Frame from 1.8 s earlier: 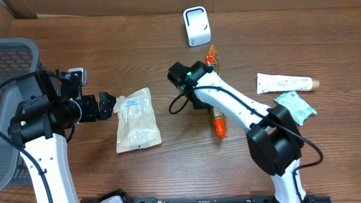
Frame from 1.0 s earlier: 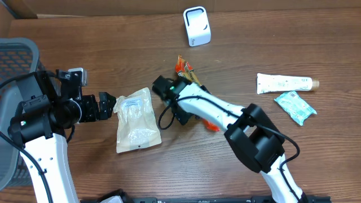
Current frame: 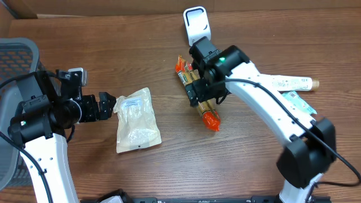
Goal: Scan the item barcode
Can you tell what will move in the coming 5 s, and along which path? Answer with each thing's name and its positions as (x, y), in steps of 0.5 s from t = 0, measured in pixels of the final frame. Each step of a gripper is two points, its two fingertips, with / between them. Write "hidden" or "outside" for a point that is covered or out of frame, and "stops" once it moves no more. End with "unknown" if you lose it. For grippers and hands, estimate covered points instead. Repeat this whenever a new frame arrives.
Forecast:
spaghetti pack with orange ends: (198, 94) (198, 94) (198, 94) (198, 93) (199, 93) (202, 85) (208, 68) (216, 45) (219, 25) (213, 21) (209, 20)
robot's right gripper: (195, 104)/(221, 92) (201, 122)/(222, 111) (201, 117)/(216, 109) (196, 107)/(211, 100) (199, 108)/(208, 104) (201, 106)/(205, 104) (204, 85)/(206, 83) (212, 73)/(214, 72) (214, 33)/(219, 32) (224, 25)/(227, 23) (225, 28)/(227, 25)

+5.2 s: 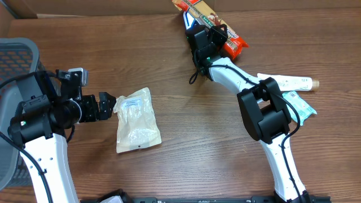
spaghetti pack with orange ends: (208, 19) (209, 25) (215, 29) (261, 42) (311, 66) (298, 78) (288, 88) stops
robot's right gripper: (224, 31)/(226, 28) (224, 28)/(226, 25) (222, 44)/(225, 41) (284, 51)/(289, 51) (295, 87)/(298, 90) (282, 92)/(288, 99) (272, 86)/(289, 101) (230, 67)/(252, 68) (176, 105)/(192, 103) (156, 124)/(170, 122) (149, 132)/(158, 130)

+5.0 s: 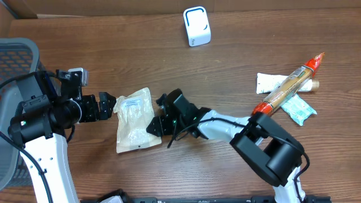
cream plastic pouch: (136, 121) (153, 110) (162, 113) (168, 116) (167, 116) (163, 117) (178, 119) (206, 120) (210, 120) (212, 118) (218, 117)
robot's right gripper: (149, 132)/(158, 130) (169, 127)/(169, 127) (180, 127)/(190, 124) (187, 108)/(205, 109) (164, 113)/(179, 116) (164, 118)/(164, 118) (188, 115)/(188, 115) (219, 110)/(219, 110) (189, 111)/(204, 102) (192, 122)/(202, 112) (205, 119)/(208, 115)

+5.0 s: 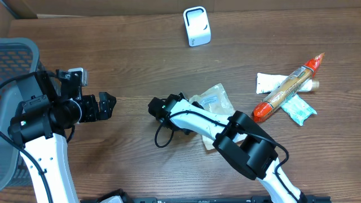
cream plastic pouch: (218, 117) (218, 117) (202, 113) (182, 109) (184, 113) (189, 117) (189, 117) (178, 118) (175, 116) (178, 119) (180, 108)
robot's right gripper: (205, 119)/(208, 115) (206, 118)/(206, 118) (199, 108)/(199, 108) (176, 100)/(176, 100) (189, 117)/(189, 117) (199, 112)/(216, 116) (200, 108)/(215, 114) (182, 112)/(191, 116) (184, 112)/(185, 112) (183, 114)/(183, 114) (187, 102)/(187, 102)

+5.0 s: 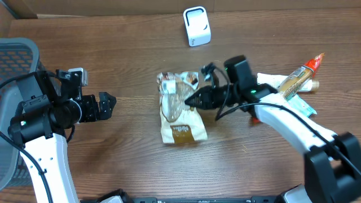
cream plastic pouch: (180, 108) (200, 85) hidden hidden hidden (217, 18) (222, 24) (249, 43) (277, 62) (302, 84) (311, 110)
robot's right gripper: (187, 102)/(187, 102) (207, 82)/(207, 82) (216, 65)/(216, 65) (232, 19)/(232, 19) (219, 9)/(219, 9) (215, 21)/(215, 21) (216, 23)/(216, 23) (216, 24)/(216, 24) (223, 35)/(223, 35) (320, 88)/(320, 88) (314, 97)/(321, 101)

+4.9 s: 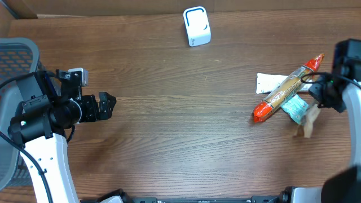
cream plastic pouch: (312, 110) (307, 111) (302, 111) stops
robot's right gripper: (323, 102)/(323, 102) (292, 85)/(317, 98) (276, 77)/(310, 83) (286, 100)/(323, 100) (280, 90)/(317, 87) (273, 108)/(307, 105) (271, 109)/(302, 106) (267, 115)/(296, 114) stops

